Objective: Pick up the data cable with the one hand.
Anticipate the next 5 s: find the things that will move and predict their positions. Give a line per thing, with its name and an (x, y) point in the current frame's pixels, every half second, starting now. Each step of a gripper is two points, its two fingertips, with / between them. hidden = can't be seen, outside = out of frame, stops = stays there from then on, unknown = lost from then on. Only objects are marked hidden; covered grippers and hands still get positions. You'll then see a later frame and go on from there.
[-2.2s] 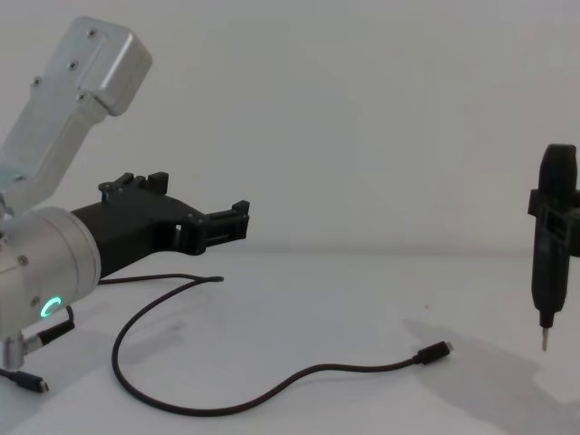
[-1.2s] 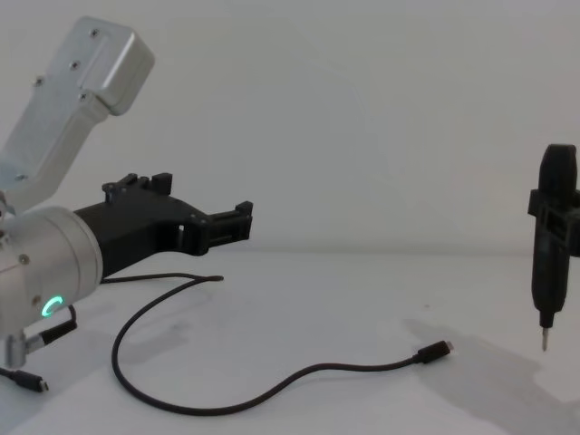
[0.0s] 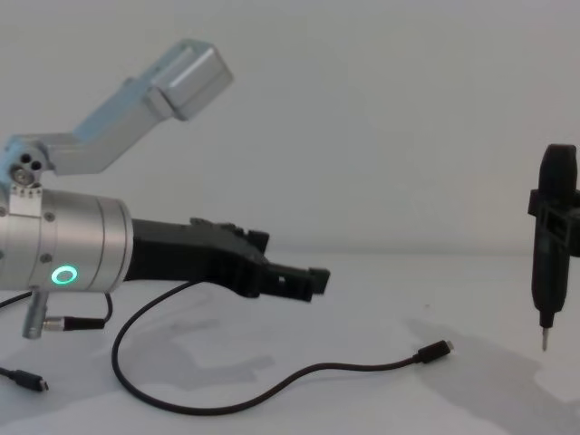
left gripper: (321, 285)/(260, 245) (336, 323)/(280, 281) (347, 353)/(295, 311) (353, 373)/(302, 329) (356, 385)/(308, 343) (354, 386)/(314, 350) (353, 385)/(318, 353) (351, 384)/(321, 356) (348, 382)/(324, 358) (346, 380)/(325, 360) (342, 378)/(327, 362)

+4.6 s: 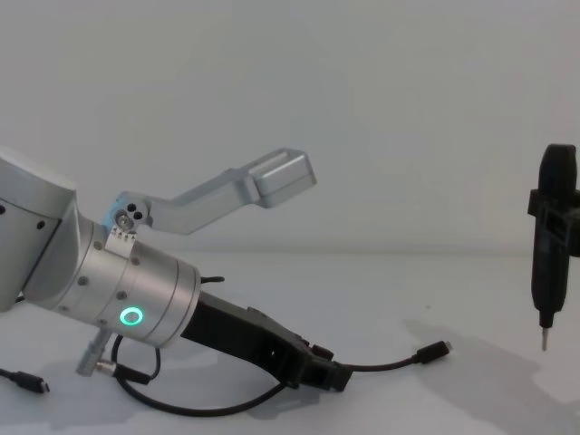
black data cable: (216, 362) (213, 361) (209, 360) (207, 359) (210, 353) (219, 337) (222, 331) (225, 325) (227, 321) stops
black voltage tester pen: (553, 237) (553, 237) (553, 237) (553, 235) (555, 216) (556, 172) (543, 161) (530, 150) (519, 142) (514, 147) (509, 152)
left gripper: (345, 380)/(325, 361) (342, 378)/(327, 362) (339, 376)/(329, 365) (337, 373)/(331, 366) (343, 361)/(337, 355) (359, 335)/(354, 328) (365, 326)/(359, 319) (371, 317)/(365, 309) (375, 309)/(370, 302) stops
right gripper: (536, 204)/(567, 199) (536, 204)/(567, 199) (536, 204)/(567, 199) (536, 202)/(568, 197) (539, 181)/(570, 178) (542, 135)/(572, 134) (531, 123)/(561, 124) (520, 112)/(550, 114) (511, 105)/(540, 107) (506, 111)/(536, 113) (501, 117)/(531, 118)

